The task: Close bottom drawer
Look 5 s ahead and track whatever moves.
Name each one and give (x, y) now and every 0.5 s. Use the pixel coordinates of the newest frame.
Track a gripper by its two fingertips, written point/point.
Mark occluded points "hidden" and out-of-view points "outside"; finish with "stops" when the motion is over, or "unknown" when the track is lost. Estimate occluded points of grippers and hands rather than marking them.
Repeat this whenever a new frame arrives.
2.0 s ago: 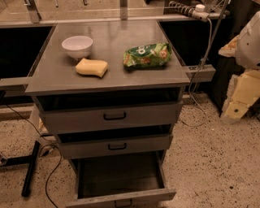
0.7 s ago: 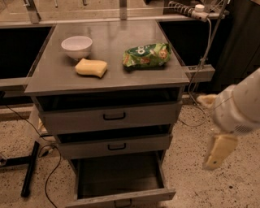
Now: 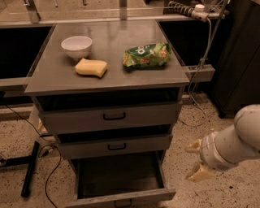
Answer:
white robot gripper with yellow fingers: (186, 150)/(187, 179) (184, 160)/(184, 168) (181, 165)/(182, 169) (172, 173)/(173, 177) (164, 182)/(165, 186) (163, 187)/(164, 191) (161, 188)/(162, 192) (160, 186)/(161, 190) (159, 185)/(160, 188) (159, 188)/(159, 191) (159, 192)/(159, 195)

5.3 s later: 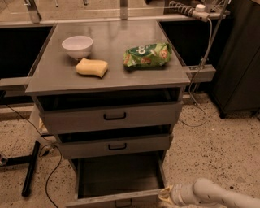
grey drawer with black handle: (121, 181) (121, 181) (121, 181) (121, 181) (121, 181) (121, 181) (120, 178) (120, 173) (119, 167) (118, 164) (118, 164)
white robot gripper with yellow fingers: (158, 194)/(159, 197) (157, 201)/(157, 205) (154, 204)/(154, 206) (150, 203)/(150, 206) (148, 202)/(149, 206) (148, 202)/(149, 206) (149, 194)/(149, 206) (149, 183)/(148, 206) (147, 175)/(147, 192) (146, 171)/(145, 176) (141, 168)/(141, 171)

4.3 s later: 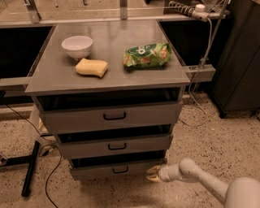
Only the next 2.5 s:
white robot gripper with yellow fingers: (147, 171)/(147, 178) (142, 169)/(143, 172) (141, 167)/(142, 170) (142, 168)/(142, 171) (143, 167)/(144, 182) (144, 164)/(146, 192)

